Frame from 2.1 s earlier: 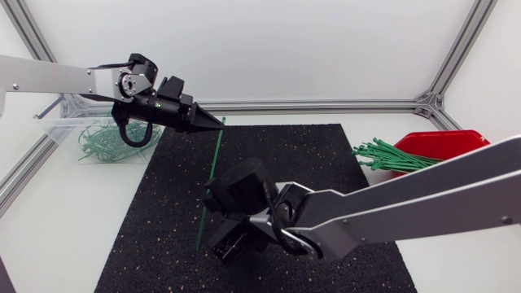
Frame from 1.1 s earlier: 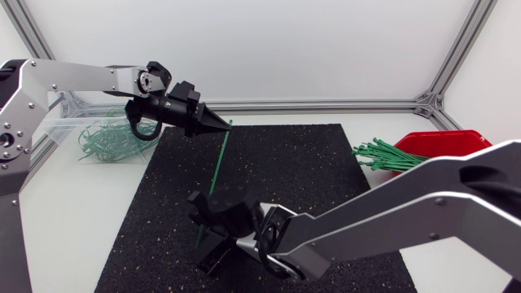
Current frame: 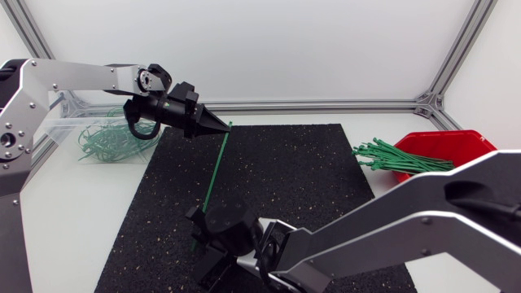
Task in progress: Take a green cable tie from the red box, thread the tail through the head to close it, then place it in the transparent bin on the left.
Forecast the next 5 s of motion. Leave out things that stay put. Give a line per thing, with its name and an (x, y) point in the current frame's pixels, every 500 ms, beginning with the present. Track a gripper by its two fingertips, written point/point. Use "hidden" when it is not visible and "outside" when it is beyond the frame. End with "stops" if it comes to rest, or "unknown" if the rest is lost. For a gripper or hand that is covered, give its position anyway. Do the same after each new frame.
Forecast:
green cable tie: (211, 186) (210, 186) (210, 187) (210, 188) (207, 192) (206, 193) (205, 192) (203, 192) (202, 194) (203, 195) (210, 191)
robot's left gripper: (231, 132)/(231, 132) (231, 132)/(231, 132) (232, 133)/(232, 133) (230, 132)/(230, 132) (225, 138)/(225, 138) (226, 141)/(226, 141) (220, 135)/(220, 135) stops
robot's right gripper: (199, 233)/(191, 225) (196, 230)/(191, 225) (193, 228)/(190, 225) (191, 226)/(191, 226) (193, 228)/(191, 226) (202, 233)/(189, 219) (197, 229)/(186, 219) (192, 227)/(187, 222) (184, 237)/(181, 235) (183, 244)/(182, 244) (187, 231)/(187, 231)

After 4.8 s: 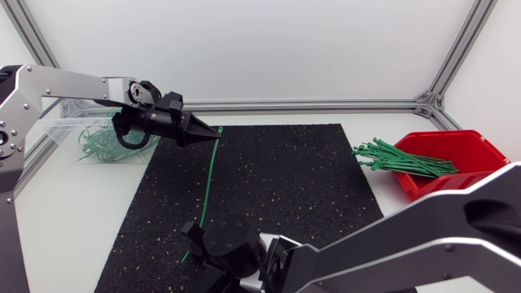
green cable tie: (206, 195) (215, 185) (222, 182) (229, 179) (237, 180) (245, 177) (253, 169) (258, 176) (252, 173) (247, 174) (242, 174)
robot's left gripper: (221, 137)/(221, 137) (220, 140)/(220, 140) (230, 151)/(230, 151) (228, 148)/(228, 148) (229, 155)/(229, 155) (241, 145)/(241, 145) (244, 136)/(244, 136) (255, 147)/(255, 147) (249, 145)/(249, 145) stops
robot's right gripper: (188, 244)/(188, 244) (192, 205)/(192, 205) (215, 199)/(215, 199) (236, 190)/(236, 190) (236, 186)/(236, 186) (226, 175)/(226, 175) (236, 171)/(236, 171) (238, 158)/(238, 158) (230, 157)/(231, 157) (223, 145)/(233, 161) (226, 149)/(227, 152)

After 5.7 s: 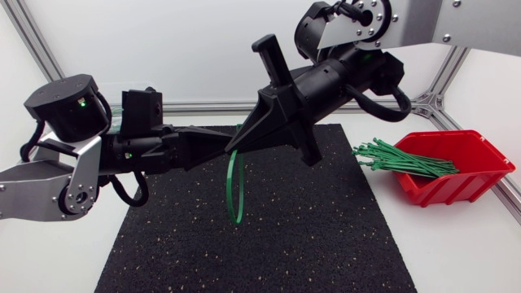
green cable tie: (235, 174) (229, 181) (223, 187) (217, 189) (216, 184) (218, 178) stops
robot's left gripper: (244, 144)/(244, 144) (243, 143)/(243, 143) (221, 130)/(221, 130) (219, 128)/(219, 128) (221, 123)/(221, 123) (225, 120)/(225, 120) (226, 122)/(226, 122) (230, 124)/(230, 124) stops
robot's right gripper: (223, 153)/(223, 153) (235, 162)/(238, 165) (259, 185)/(277, 182) (264, 191)/(276, 174) (257, 210)/(256, 185) (253, 219)/(243, 196) (228, 231)/(214, 210) (228, 235)/(212, 219) (221, 233)/(206, 223) (216, 230)/(209, 224) (209, 228)/(206, 226)

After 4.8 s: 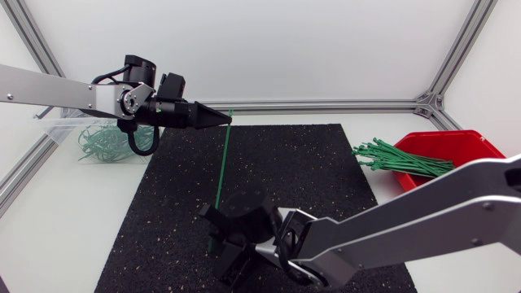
green cable tie: (221, 181) (221, 181) (225, 177) (228, 180) (244, 181) (252, 181) (258, 175) (263, 168) stops
robot's left gripper: (233, 122)/(233, 122) (233, 122)/(233, 122) (233, 126)/(233, 126) (235, 136)/(235, 136) (247, 133)/(247, 133) (253, 144)/(253, 144) (254, 146)/(254, 146) (258, 144)/(258, 144) (256, 141)/(256, 141) stops
robot's right gripper: (212, 229)/(207, 225) (205, 225)/(204, 224) (204, 211)/(204, 211) (222, 218)/(222, 218) (235, 210)/(235, 210) (241, 194)/(241, 194) (246, 167)/(246, 167) (247, 148)/(247, 148) (246, 146)/(246, 146) stops

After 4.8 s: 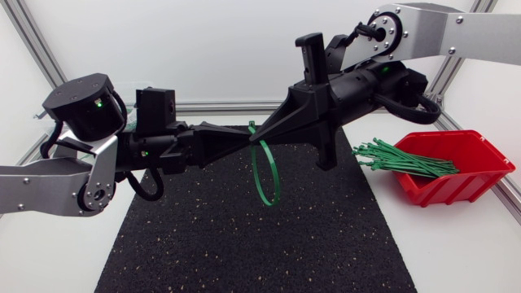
green cable tie: (265, 165) (265, 165) (261, 160) (251, 159) (245, 165) (245, 169) (246, 171) (245, 169) (247, 172) (250, 170) (254, 171)
robot's left gripper: (256, 140)/(256, 140) (255, 143)/(255, 143) (250, 139)/(250, 139) (241, 137)/(241, 137) (239, 141)/(239, 141) (241, 141)/(241, 141) (242, 143)/(242, 143) (243, 145)/(243, 145) (245, 148)/(245, 148) stops
robot's right gripper: (248, 143)/(248, 143) (249, 141)/(249, 141) (253, 139)/(253, 139) (236, 138)/(236, 138) (234, 146)/(234, 146) (233, 160)/(233, 160) (230, 153)/(230, 153) (231, 151)/(231, 151) (232, 150)/(232, 150) (236, 153)/(236, 153) (237, 152)/(237, 152)

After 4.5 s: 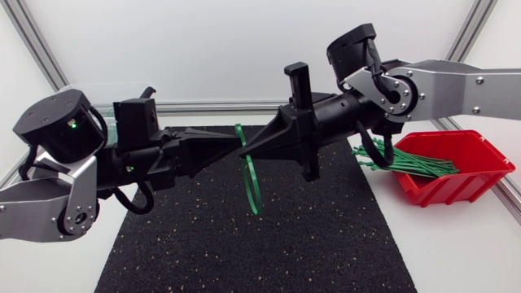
green cable tie: (250, 170) (254, 171) (257, 172) (251, 170) (246, 170) (243, 175) (240, 181) (240, 186) (242, 186) (244, 185) (242, 182)
robot's left gripper: (246, 144)/(246, 144) (248, 146)/(248, 146) (255, 153)/(255, 153) (252, 154)/(252, 154) (243, 150)/(243, 150) (244, 161)/(244, 161) (243, 165)/(243, 165) (243, 164)/(243, 164) (245, 166)/(245, 166) (249, 172)/(249, 172) (247, 163)/(247, 163)
robot's right gripper: (236, 153)/(236, 153) (237, 152)/(237, 152) (243, 142)/(243, 142) (243, 141)/(243, 141) (253, 106)/(258, 133) (244, 121)/(253, 147) (233, 134)/(240, 152) (237, 144)/(240, 151) (238, 146)/(239, 147) (239, 150)/(239, 150) (244, 156)/(244, 156)

